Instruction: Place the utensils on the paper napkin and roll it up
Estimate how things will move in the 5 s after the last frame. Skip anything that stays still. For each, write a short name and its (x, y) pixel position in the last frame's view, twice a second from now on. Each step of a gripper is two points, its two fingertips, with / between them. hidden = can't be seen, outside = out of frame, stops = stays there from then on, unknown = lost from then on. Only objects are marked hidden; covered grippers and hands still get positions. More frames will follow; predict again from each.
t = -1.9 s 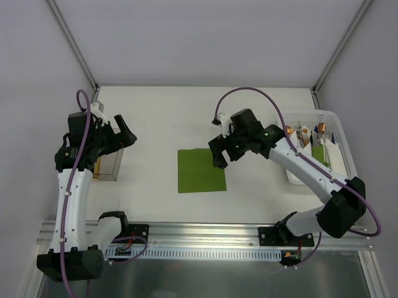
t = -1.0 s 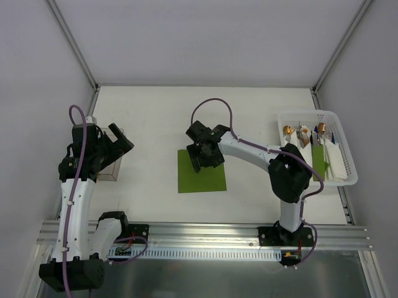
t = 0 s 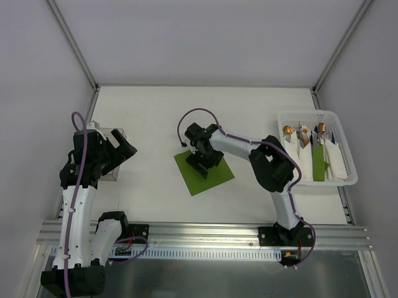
green paper napkin: (204, 168) (203, 168) (203, 168) (203, 168) (201, 165) (200, 162) stops
robot's left gripper: (117, 162)/(136, 149) (119, 160)/(137, 147) (113, 156)/(130, 141) (107, 160)/(123, 143) (107, 160)/(124, 143) (113, 155)/(131, 141) (101, 142)/(121, 130) (92, 141)/(110, 136) (97, 150)/(102, 148) (98, 156)/(104, 154) (96, 162)/(102, 161)
robot's right gripper: (205, 177)/(216, 165) (197, 166)/(203, 151) (203, 169)/(219, 162) (200, 165)/(218, 162) (200, 168)/(217, 163) (199, 164)/(213, 155) (192, 159)/(209, 151) (196, 144)/(212, 140) (208, 141)/(223, 139) (215, 143)/(230, 143) (214, 145)/(229, 145)

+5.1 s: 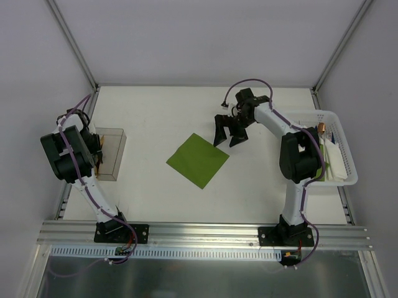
gold knife: (99, 156) (98, 150) (98, 146) (100, 138) (143, 128) (185, 139) (199, 148) (199, 150) stops
robot's left gripper: (96, 163)/(102, 162) (99, 163)/(101, 162) (100, 159)/(102, 158) (102, 148)/(104, 148) (142, 132)/(144, 132) (191, 141)/(193, 140) (201, 155)/(203, 155) (200, 156)/(202, 156) (199, 158)/(201, 158) stops
robot's right gripper: (215, 145)/(230, 146) (217, 144)/(232, 145) (216, 144)/(231, 145) (216, 144)/(231, 145) (217, 143)/(232, 143) (223, 146)/(239, 148) (236, 141)/(252, 145) stops

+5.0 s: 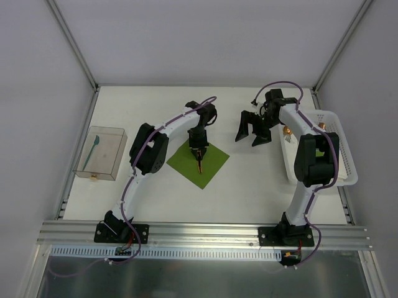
robot's left gripper: (199, 160)/(202, 159) (198, 161)/(203, 160) (194, 138)/(197, 137) (201, 132)/(202, 131) (206, 134)/(207, 134) (205, 134)/(207, 133) (202, 135)/(204, 134) (202, 136)/(204, 135) (194, 126)/(198, 124) (113, 127)/(119, 125) (93, 153)/(98, 152)
robot's right gripper: (236, 140)/(252, 145) (237, 140)/(253, 145) (236, 141)/(248, 145) (225, 148)/(230, 149) (222, 152)/(226, 153) (221, 153)/(226, 155) (222, 153)/(225, 155) (223, 154)/(223, 154) (220, 153)/(225, 155) (215, 142)/(229, 147) (216, 143)/(230, 146)

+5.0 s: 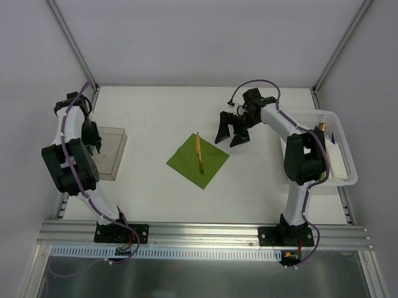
teal fork: (91, 153) (91, 153) hidden hidden (140, 117) (199, 122) (208, 121) (208, 110) (200, 102) stops
robot's left gripper: (94, 153)/(98, 152) (90, 142)/(94, 141) (94, 140)/(99, 139) (99, 143)/(99, 142) (134, 94)/(135, 94) (204, 109)/(204, 109) (203, 100)/(204, 100) (192, 104)/(203, 95) (199, 100)/(203, 96) stops
robot's right gripper: (216, 143)/(230, 146) (216, 144)/(230, 147) (218, 144)/(231, 147) (217, 142)/(231, 146) (213, 127)/(223, 129) (196, 126)/(206, 125) (203, 132)/(208, 131) (204, 124)/(204, 124) (195, 116)/(195, 116) stops

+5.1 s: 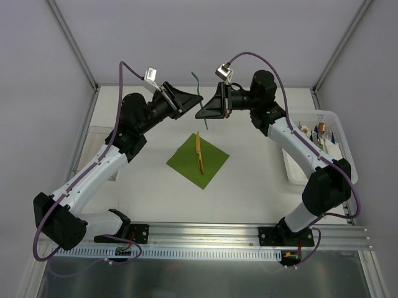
teal fork: (200, 101) (200, 102) (200, 102) (195, 123) (193, 142) (195, 152) (196, 153) (195, 154) (195, 155) stops
robot's left gripper: (199, 99)/(202, 97) (201, 100)/(202, 98) (201, 100)/(202, 100) (196, 115)/(196, 115) (190, 147)/(190, 146) (193, 153)/(194, 152) (195, 154)/(196, 154) stops
robot's right gripper: (196, 116)/(196, 116) (196, 117)/(196, 117) (198, 115)/(198, 121) (230, 127)/(249, 124) (247, 139)/(266, 132) (241, 141)/(259, 134) stops

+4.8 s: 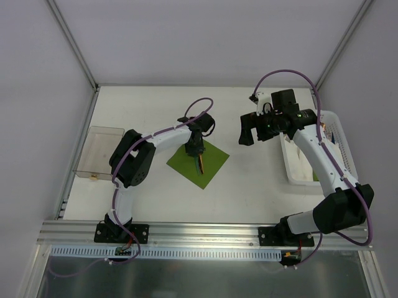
robot's left gripper: (194, 156)/(197, 155) (192, 140)/(197, 140) (179, 146)/(184, 145) (180, 141)/(187, 136) (174, 143)/(181, 138) (171, 144)/(178, 138) (170, 145)/(177, 139) (170, 145)/(176, 139) (168, 153)/(175, 147) (169, 160)/(175, 157) (184, 166)/(190, 166)
robot's right gripper: (240, 142)/(257, 136) (236, 143)/(251, 138) (222, 167)/(226, 162) (209, 185)/(211, 178) (206, 189)/(208, 180) (204, 192)/(205, 183) (200, 187)/(201, 185) (202, 189)/(202, 189) (201, 180)/(201, 180) (201, 177)/(201, 177) (201, 170)/(201, 170)

